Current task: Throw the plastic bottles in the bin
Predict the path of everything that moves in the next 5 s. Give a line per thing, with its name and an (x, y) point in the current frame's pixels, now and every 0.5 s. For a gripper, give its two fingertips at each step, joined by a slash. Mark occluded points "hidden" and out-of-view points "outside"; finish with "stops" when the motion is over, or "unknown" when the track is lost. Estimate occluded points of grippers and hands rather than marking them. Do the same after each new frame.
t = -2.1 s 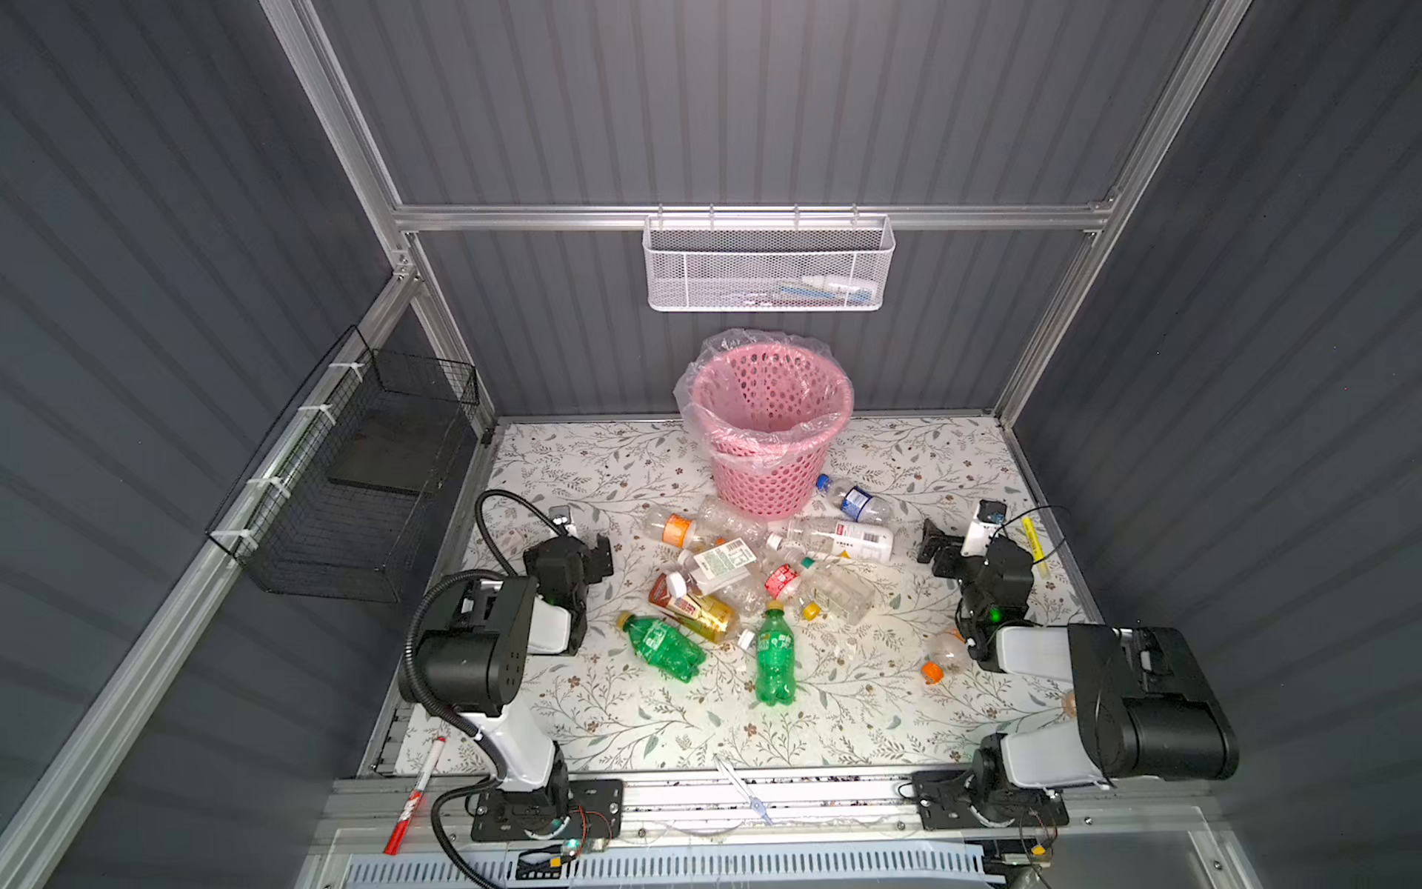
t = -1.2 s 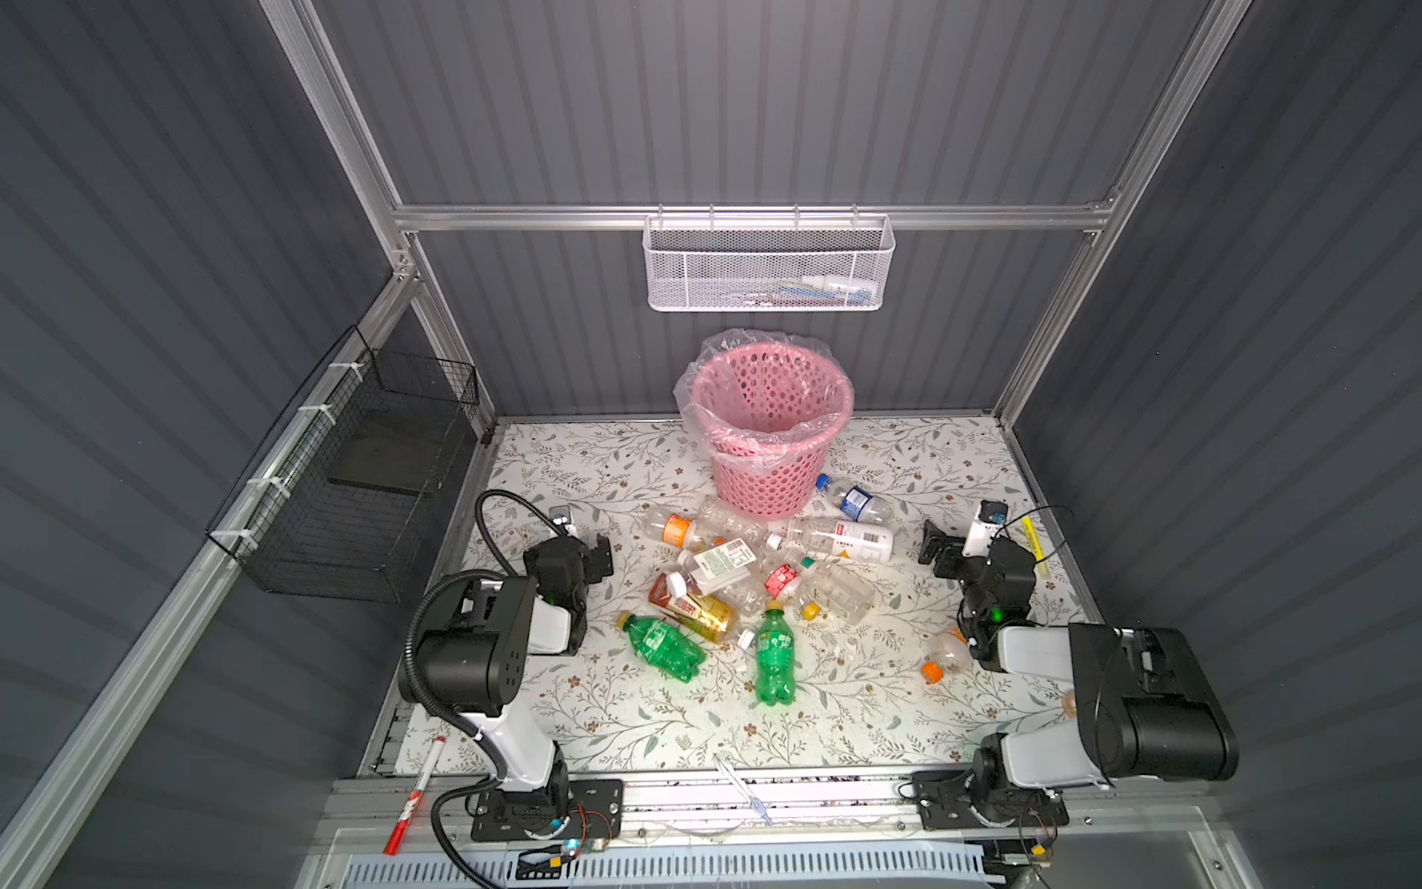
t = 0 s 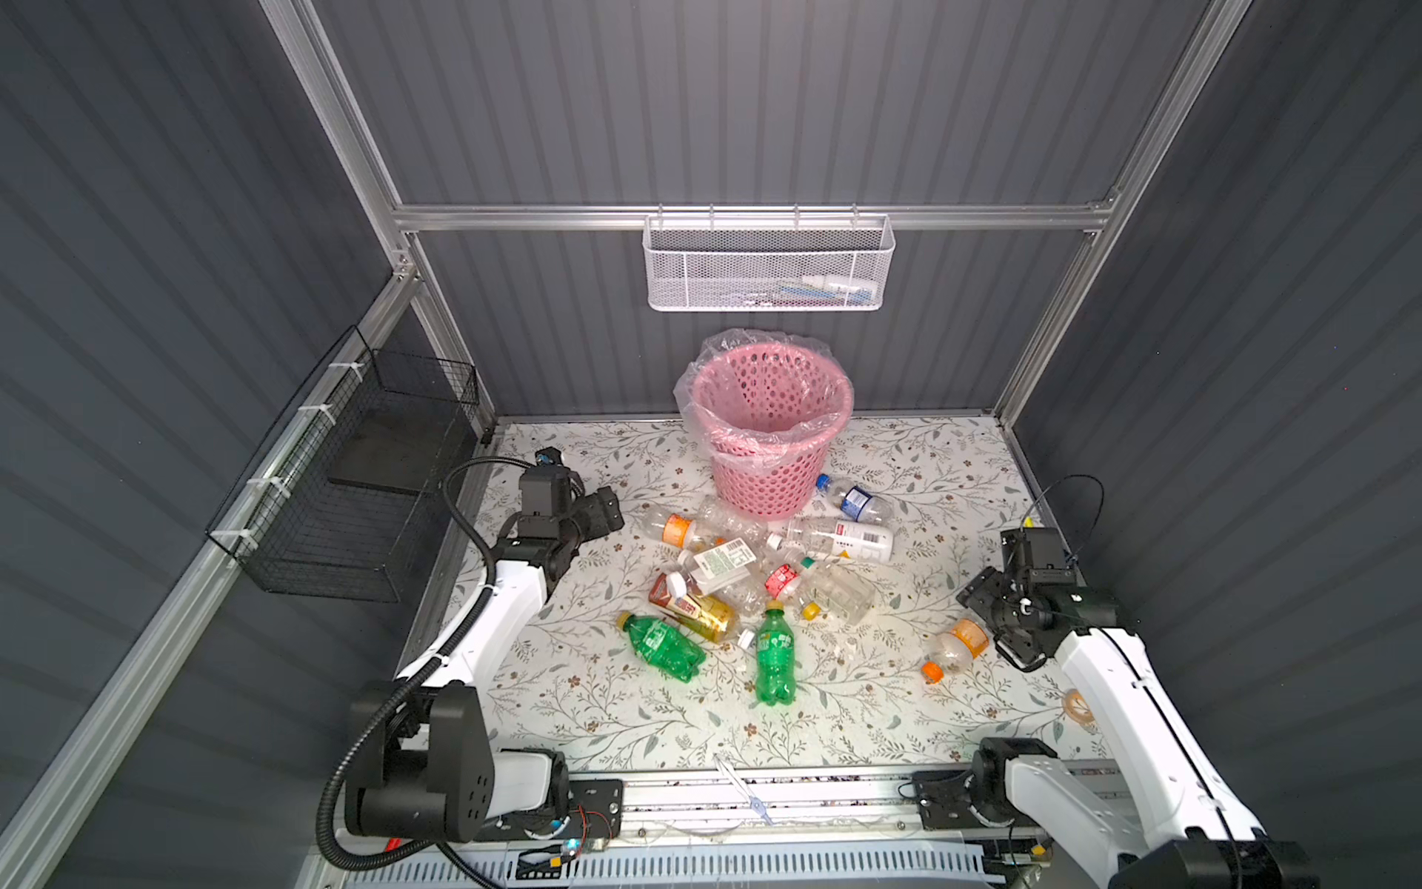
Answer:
clear bottle with orange cap: (962, 645) (964, 647) (964, 642) (901, 488) (824, 351) hidden hidden hidden hidden hidden hidden
square bottle with pale label: (718, 567) (718, 567) (718, 567) (718, 567) (718, 567) (719, 567) (721, 566) (721, 560) (660, 551) (602, 488) (666, 350)
robot's left gripper: (571, 510)/(616, 497) (598, 519)/(640, 508) (605, 518)/(646, 508) (625, 517)/(665, 509) (634, 516)/(681, 519) (698, 538)/(737, 567) (708, 551)/(745, 585) (713, 549)/(737, 570) (643, 524)/(675, 534) (594, 536)/(621, 526) (659, 277)/(704, 286)
robot's right gripper: (973, 596)/(1011, 633) (956, 631)/(992, 670) (951, 624)/(975, 649) (921, 362)/(949, 399) (920, 389)/(947, 433) (919, 487)/(957, 525) (918, 486)/(957, 519) (916, 490)/(954, 523) (914, 490)/(950, 523) (896, 509)/(929, 542) (874, 507)/(904, 539)

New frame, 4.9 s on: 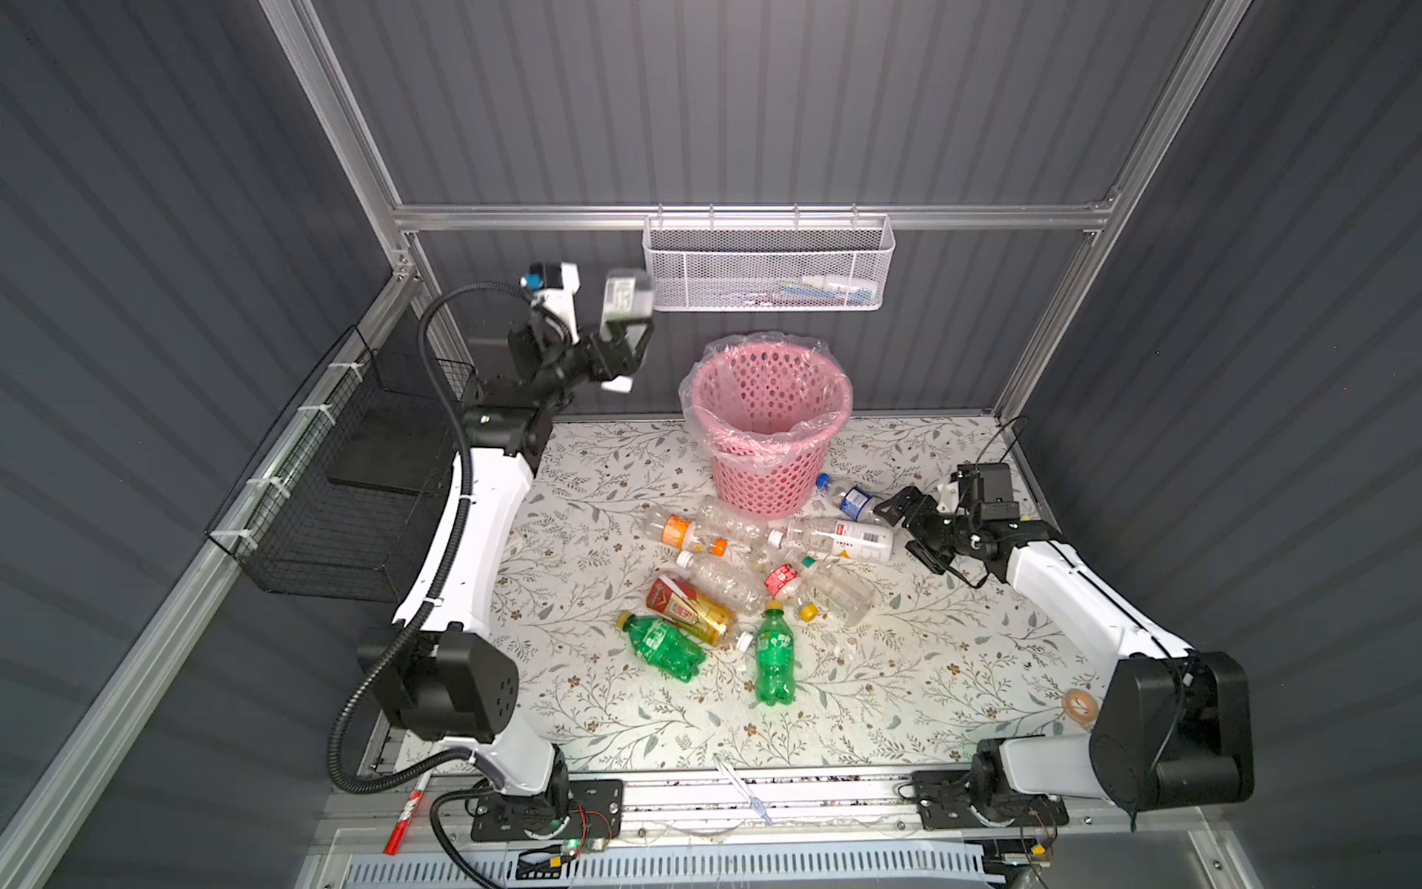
square bottle with pale label: (624, 324) (782, 420) hidden hidden hidden hidden hidden hidden hidden hidden hidden
clear bottle with green cap: (840, 589) (840, 589) (840, 589) (840, 589) (839, 590) (839, 590) (864, 575) (918, 558) (844, 494) (770, 429) (772, 411)
robot's left gripper: (615, 322)/(659, 322) (613, 350)/(657, 341) (570, 443)/(618, 430) (574, 470)/(620, 457) (577, 482)/(623, 468) (578, 485)/(623, 471) (580, 490)/(624, 475) (584, 494)/(626, 477) (588, 519)/(626, 499) (595, 561)/(636, 537) (604, 612)/(642, 579)
robot's right gripper: (878, 508)/(908, 541) (877, 509)/(910, 540) (827, 566)/(871, 567) (821, 588)/(866, 575) (818, 591)/(853, 579) (822, 598)/(847, 589) (838, 572)/(864, 568) (918, 582)/(938, 597) (924, 562)/(941, 582) (888, 296)/(910, 333) (897, 365)/(922, 402)

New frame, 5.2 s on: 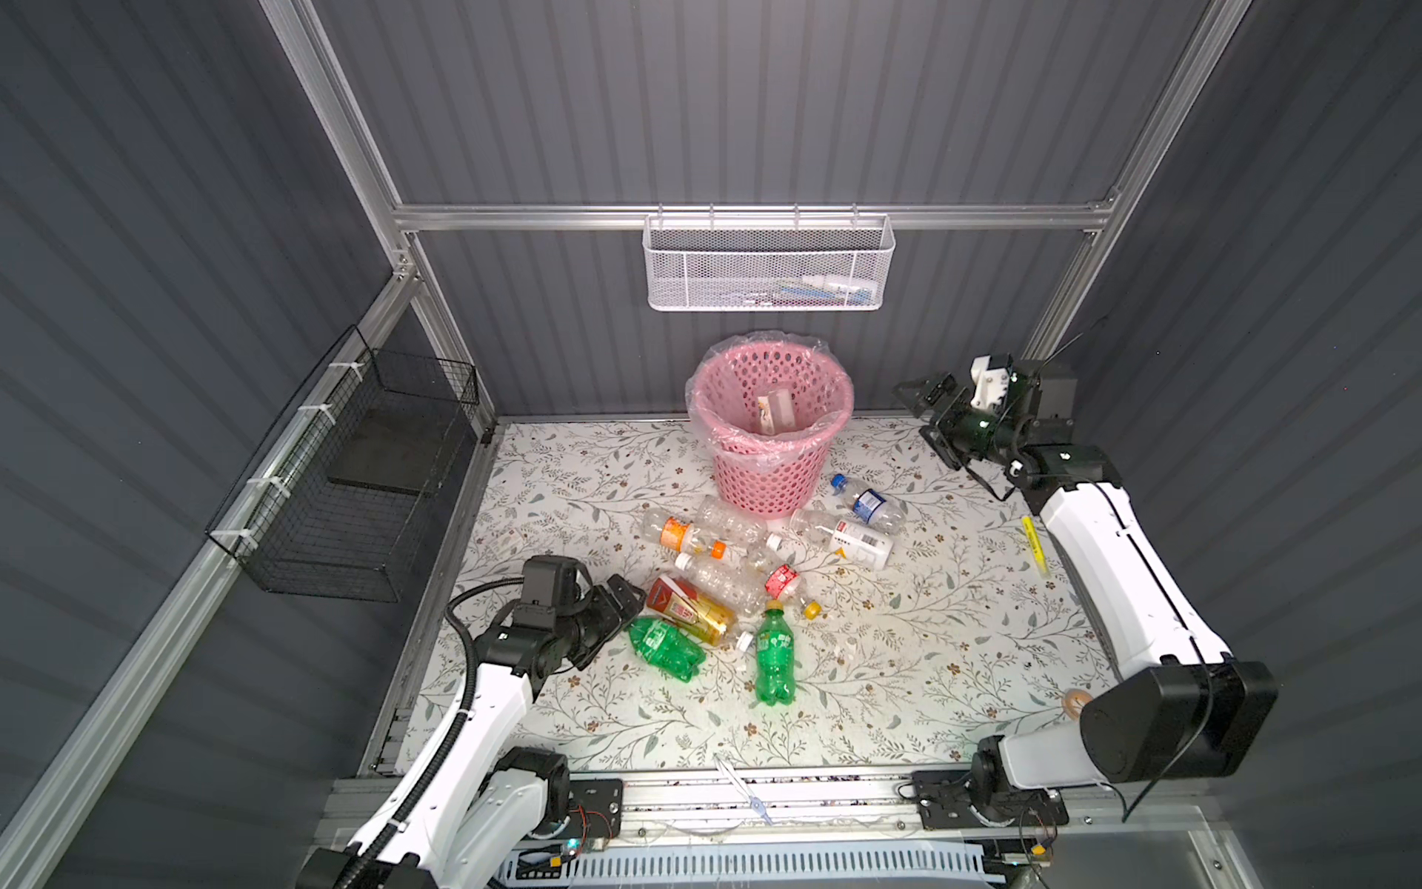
green soda bottle: (662, 645) (665, 645) (667, 647) (665, 645) (640, 650) (623, 648) (626, 560) (644, 302) (798, 416) hidden hidden
robot's left gripper: (610, 629)/(645, 594) (635, 655)/(674, 622) (643, 654)/(683, 624) (653, 641)/(684, 621) (626, 649)/(656, 632) (601, 649)/(639, 629) (607, 642)/(636, 626) (625, 311)/(675, 292) (624, 367)/(669, 352) (566, 495)/(611, 474) (571, 520)/(615, 501)
robot's right gripper: (893, 393)/(920, 429) (893, 491)/(930, 523) (893, 502)/(931, 534) (896, 507)/(934, 539) (895, 506)/(932, 539) (894, 507)/(930, 539) (893, 517)/(928, 550) (883, 529)/(915, 564) (880, 529)/(915, 562) (857, 534)/(904, 538) (844, 553)/(885, 531)

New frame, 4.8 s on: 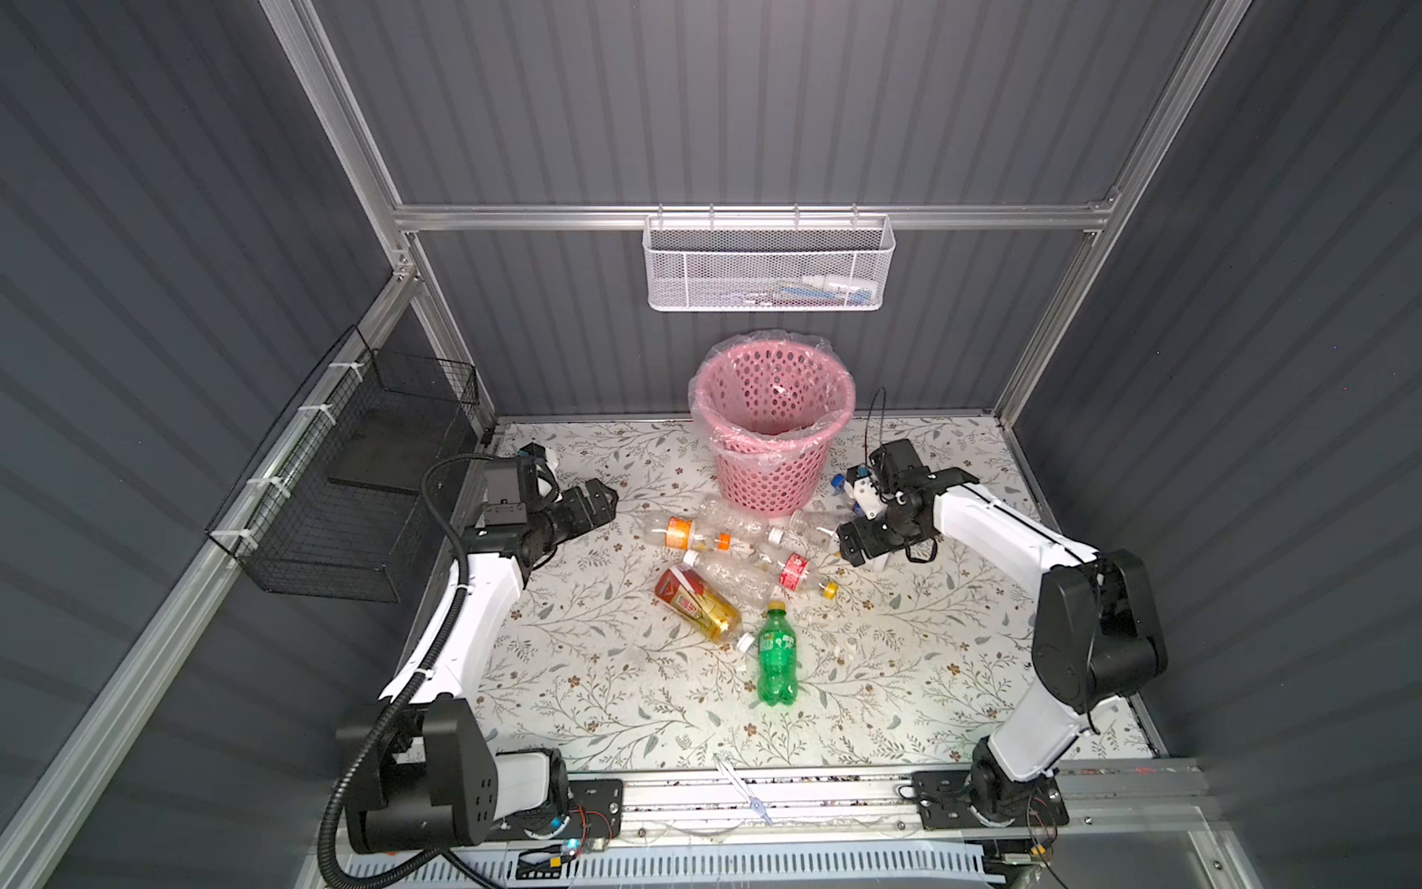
clear bottle with white label: (847, 540) (847, 540) (848, 545) (854, 550) (926, 565) (934, 601) (778, 555) (621, 509) (492, 489) (450, 560) (438, 585)
robot's left gripper: (569, 513)/(614, 494) (572, 524)/(616, 505) (573, 528)/(617, 509) (575, 531)/(618, 512) (587, 533)/(626, 513) (602, 562)/(636, 538) (619, 588)/(656, 563) (596, 573)/(637, 544) (564, 507)/(611, 486) (511, 527)/(565, 514) (484, 583)/(537, 569)
robot's right gripper: (844, 552)/(887, 536) (836, 548)/(873, 521) (831, 553)/(860, 530) (840, 559)/(863, 544) (909, 568)/(935, 579) (925, 585)/(943, 607) (915, 282)/(938, 318) (932, 403)/(954, 445) (914, 480)/(942, 518) (881, 475)/(905, 511) (850, 479)/(872, 513)

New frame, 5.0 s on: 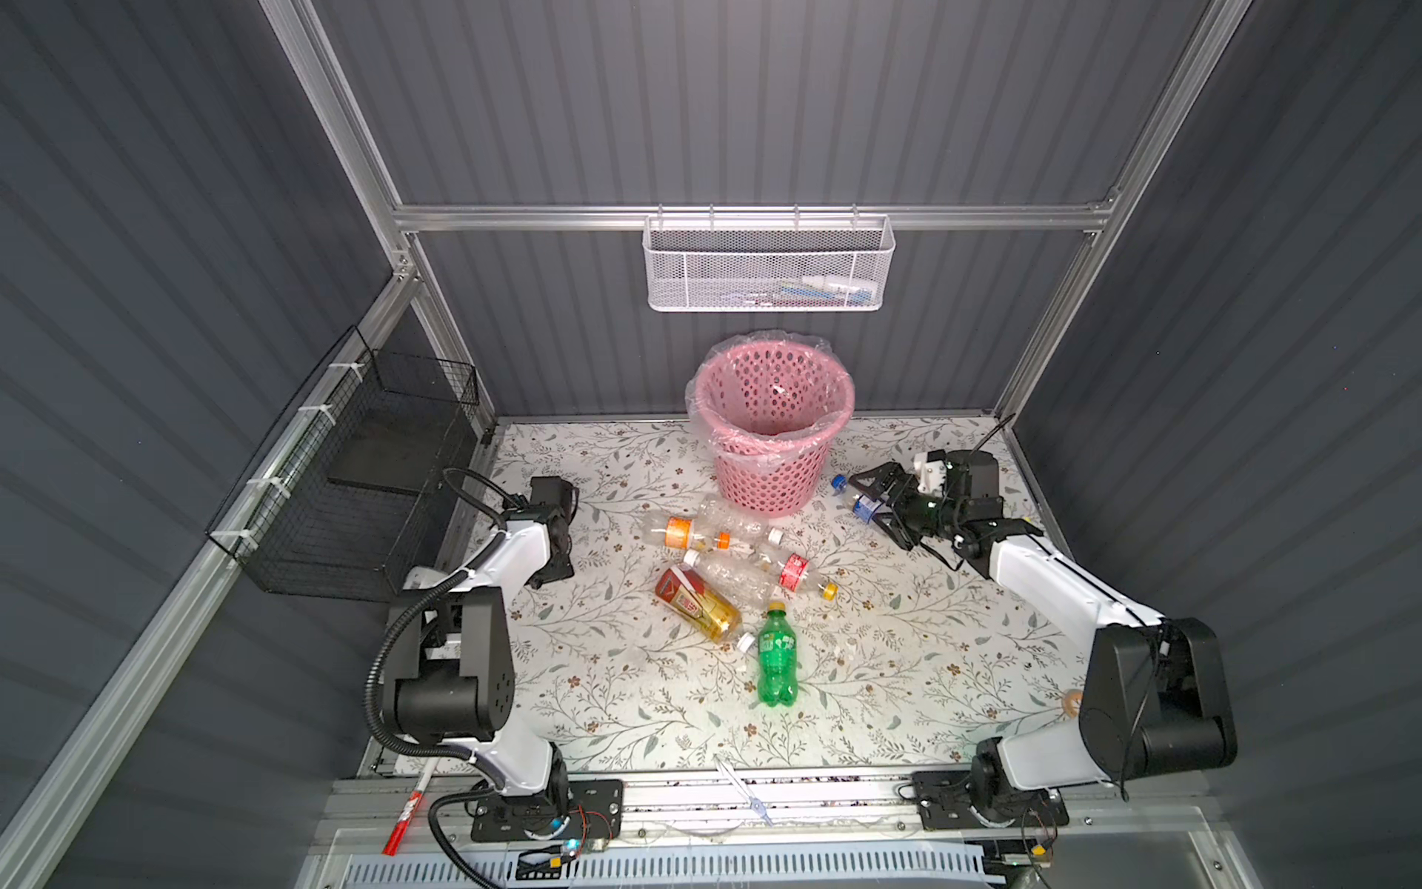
clear bottle with white label: (438, 585) (438, 587) (438, 587) (442, 585) (463, 578) (505, 571) (567, 499) (662, 300) (766, 403) (793, 416) (793, 416)
robot's left gripper: (486, 581)/(539, 566) (439, 599)/(494, 592) (407, 598)/(459, 597) (376, 607)/(429, 605) (396, 609)/(432, 607) (487, 543)/(520, 544) (559, 539)/(593, 533) (634, 297)/(689, 294) (639, 353)/(691, 346) (580, 458)/(634, 453) (602, 474)/(650, 473)
robot's right gripper: (852, 480)/(874, 513) (831, 498)/(847, 531) (831, 504)/(843, 537) (832, 506)/(840, 541) (833, 506)/(841, 542) (841, 506)/(851, 541) (854, 516)/(871, 553) (858, 525)/(878, 563) (864, 519)/(892, 554) (828, 543)/(873, 549) (800, 567)/(841, 551)

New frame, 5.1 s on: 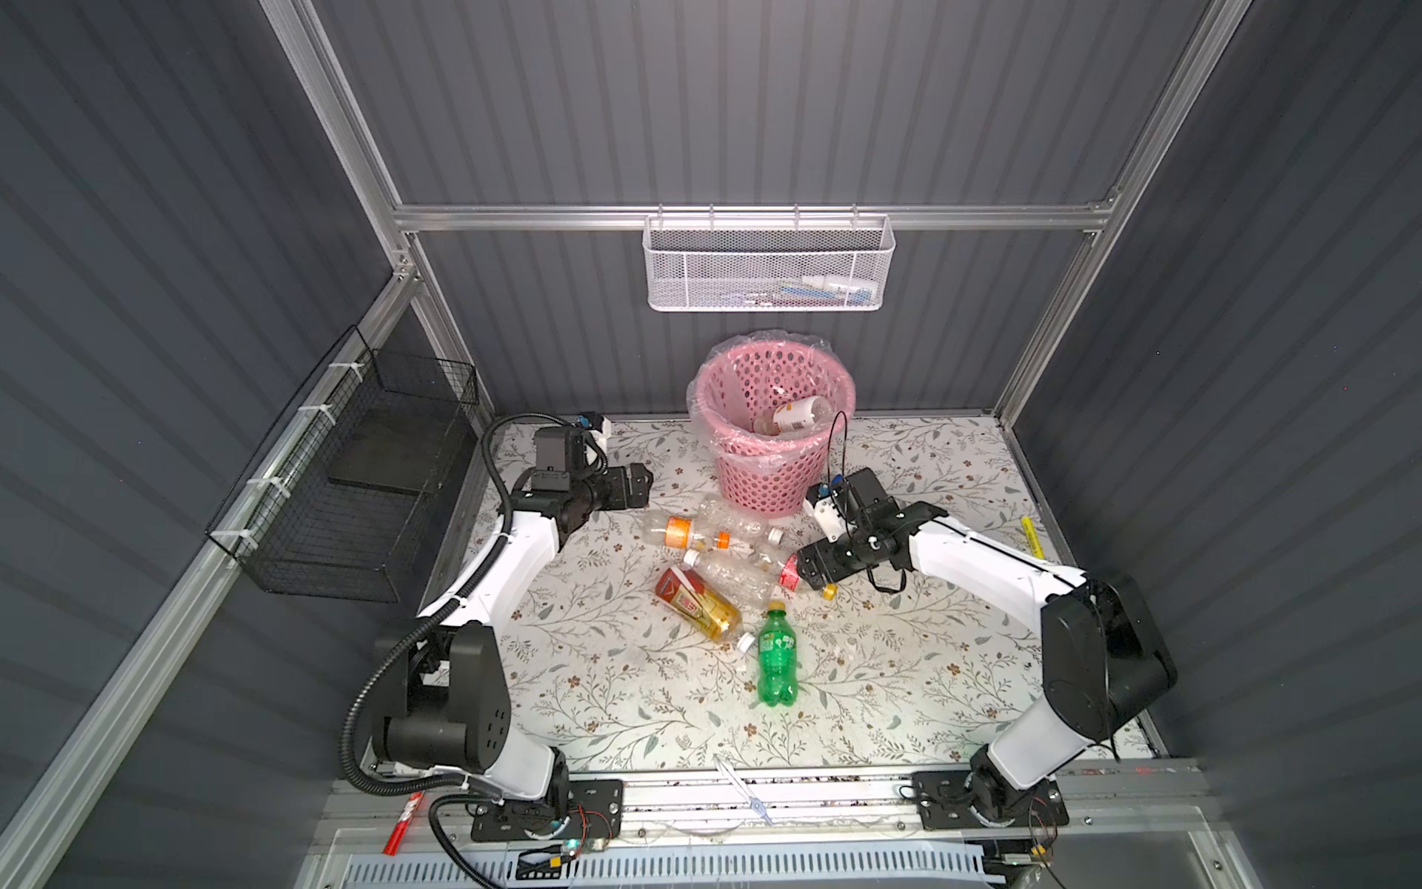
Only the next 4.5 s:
red-label bottle with yellow cap: (787, 569) (787, 569) (787, 568) (808, 567) (869, 563) (870, 519) (742, 411) stops
robot's left gripper: (603, 475)/(651, 475) (602, 479)/(651, 479) (602, 479)/(651, 479) (602, 479)/(651, 479) (610, 488)/(655, 481) (639, 521)/(682, 510) (633, 579)/(678, 561) (663, 617)/(706, 592) (677, 611)/(717, 586) (680, 604)/(707, 588)
robot's right gripper: (799, 569)/(840, 551) (790, 571)/(826, 548) (781, 589)/(813, 567) (791, 584)/(816, 569) (879, 583)/(906, 591) (883, 438)/(908, 454) (884, 378)/(914, 409) (896, 486)/(931, 518) (899, 502)/(932, 535) (898, 501)/(929, 536)

